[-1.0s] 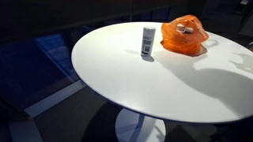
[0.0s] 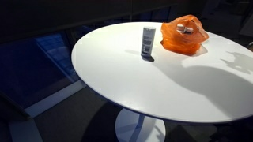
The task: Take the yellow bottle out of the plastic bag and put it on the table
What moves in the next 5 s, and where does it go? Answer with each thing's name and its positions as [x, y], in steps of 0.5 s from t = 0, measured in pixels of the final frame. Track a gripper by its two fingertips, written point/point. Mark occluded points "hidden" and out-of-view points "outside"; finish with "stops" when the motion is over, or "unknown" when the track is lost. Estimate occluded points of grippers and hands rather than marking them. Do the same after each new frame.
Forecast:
yellow bottle: hidden hidden hidden hidden hidden hidden hidden [179, 16] [172, 3] [167, 2] [170, 13]
black robot gripper: outside outside outside [185, 8]/[198, 7] [182, 18]/[194, 17] [184, 20]/[191, 19] [183, 15]/[189, 14] [181, 6]/[186, 6] outside outside outside

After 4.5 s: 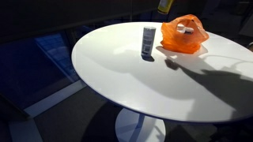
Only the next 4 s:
yellow bottle: [167, 1] [169, 12] [172, 24] [175, 33] [177, 40] [178, 41] stops
black robot gripper: outside outside [176, 17]/[180, 16] [177, 23]/[182, 21] [179, 29]/[185, 26] [181, 25]/[187, 21] [182, 22]/[190, 17] outside outside

